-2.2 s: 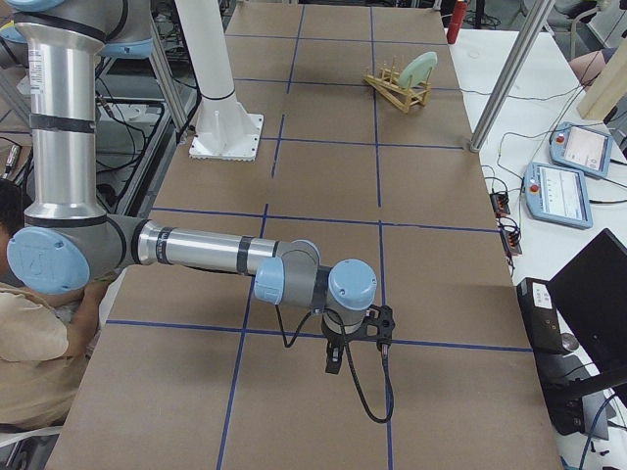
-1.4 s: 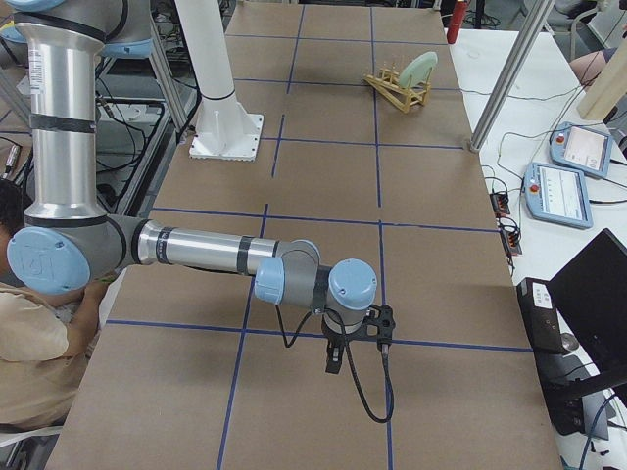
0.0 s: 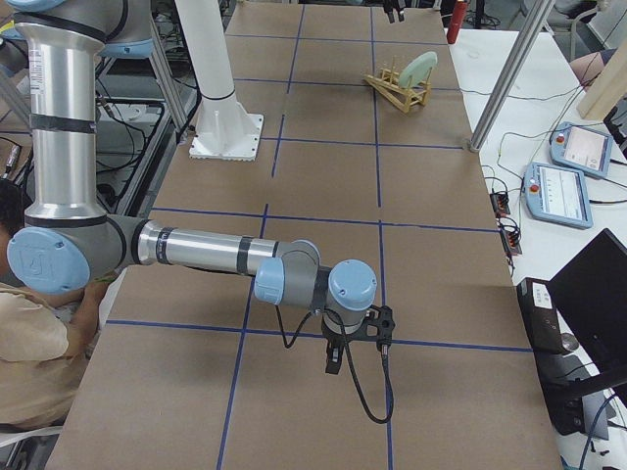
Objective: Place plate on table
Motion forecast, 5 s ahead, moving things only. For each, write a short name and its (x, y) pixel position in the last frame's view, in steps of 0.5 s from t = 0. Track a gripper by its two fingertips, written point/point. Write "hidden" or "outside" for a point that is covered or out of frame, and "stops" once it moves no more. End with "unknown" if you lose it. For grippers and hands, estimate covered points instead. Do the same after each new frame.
pale green plate: (417, 70) (417, 70) (417, 70) (417, 70) (417, 70) (420, 55) (411, 51) (369, 80) (328, 104) (318, 109) (315, 109)
right gripper: (392, 23)/(402, 21) (404, 37)/(416, 30) (415, 51)/(430, 40) (424, 54)/(433, 47) (431, 55)/(435, 52) (432, 37)/(434, 35) (421, 33)/(424, 31) (383, 70)/(386, 68) (345, 109)/(347, 107) (348, 108)/(351, 106) (361, 99)/(365, 96)

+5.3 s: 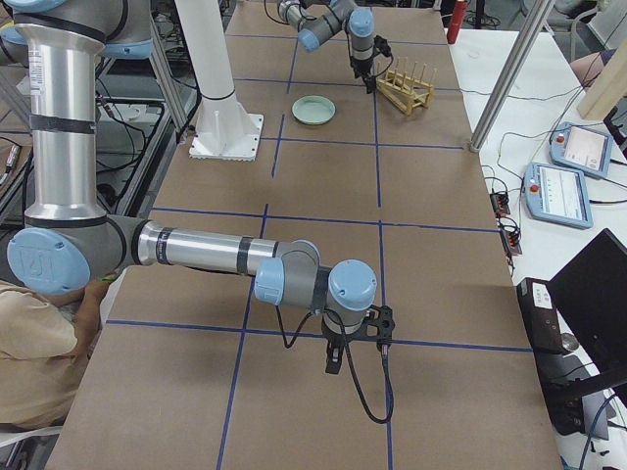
right gripper: (369, 93)/(373, 90) (395, 31)/(398, 28) outside outside outside outside outside outside outside outside outside

